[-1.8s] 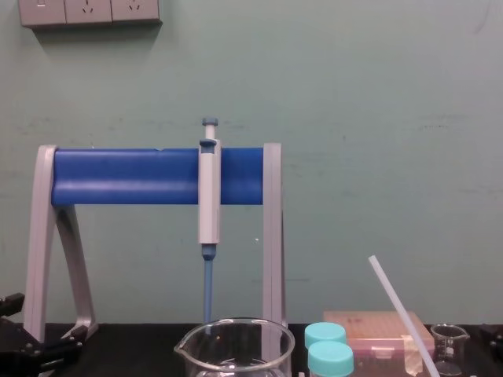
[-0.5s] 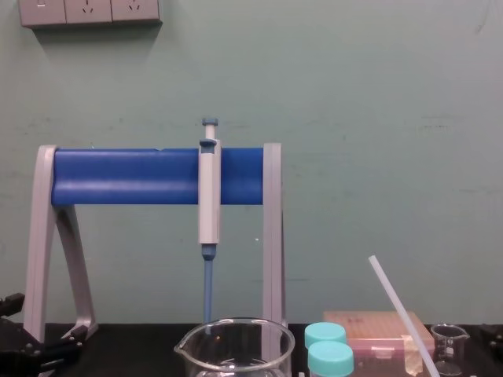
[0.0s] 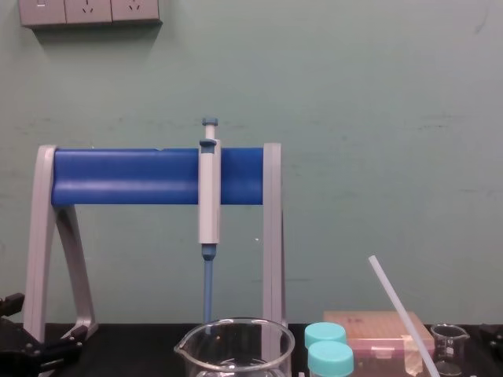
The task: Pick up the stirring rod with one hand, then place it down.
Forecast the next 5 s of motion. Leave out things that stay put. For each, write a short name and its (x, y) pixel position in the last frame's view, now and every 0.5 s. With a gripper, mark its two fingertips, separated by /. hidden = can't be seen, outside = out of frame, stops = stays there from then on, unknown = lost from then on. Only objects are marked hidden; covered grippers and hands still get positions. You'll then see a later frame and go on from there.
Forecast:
white plastic stirring rod: (424, 352) (424, 352) (424, 352) (424, 352) (424, 352) (424, 352) (424, 352) (424, 352) (429, 352) (433, 352) (438, 336)
right black gripper: (484, 332)/(501, 306) (483, 332)/(501, 306) (467, 292)/(501, 264) (416, 275)/(463, 245) (383, 270)/(435, 239) (376, 282)/(426, 254) (370, 294)/(416, 270) (369, 298)/(411, 276) (380, 292)/(405, 280) (389, 289)/(401, 283) (395, 271)/(406, 267)

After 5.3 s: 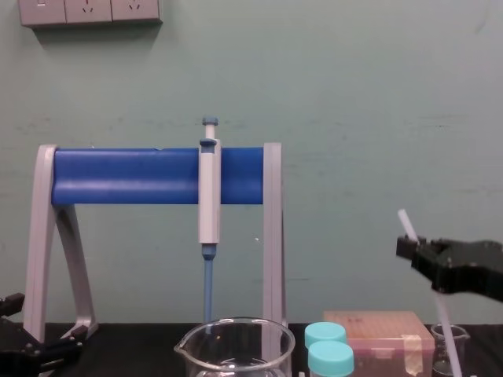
white plastic stirring rod: (442, 313) (452, 286) (462, 259) (472, 232) stops
right black gripper: (402, 246)/(412, 242) (414, 219)/(425, 214) (427, 192)/(437, 187) (439, 165)/(450, 159) stops

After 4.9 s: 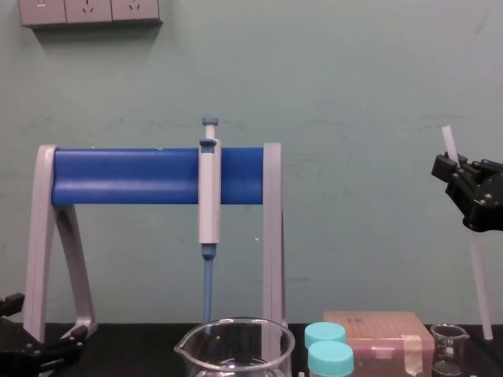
white plastic stirring rod: (472, 232) (467, 233) (446, 242) (432, 262) (428, 284) (426, 305) (425, 323) (426, 334) (425, 342) (420, 345) (423, 352)
right black gripper: (438, 165)/(449, 159) (433, 166)/(444, 160) (409, 174)/(420, 167) (394, 191)/(405, 185) (388, 212)/(399, 206) (384, 234)/(395, 228) (380, 254)/(391, 248) (380, 266)/(391, 261) (377, 277)/(390, 269) (366, 281)/(390, 262) (357, 286)/(397, 257)

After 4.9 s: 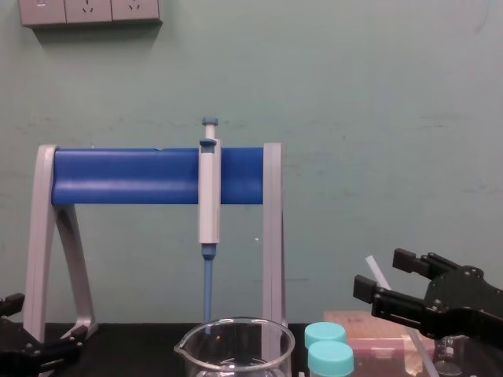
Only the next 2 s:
right black gripper: (358, 287)/(397, 258) (356, 284)/(398, 254) (381, 217)/(431, 190) (433, 228)/(487, 210) (441, 289)/(494, 269)

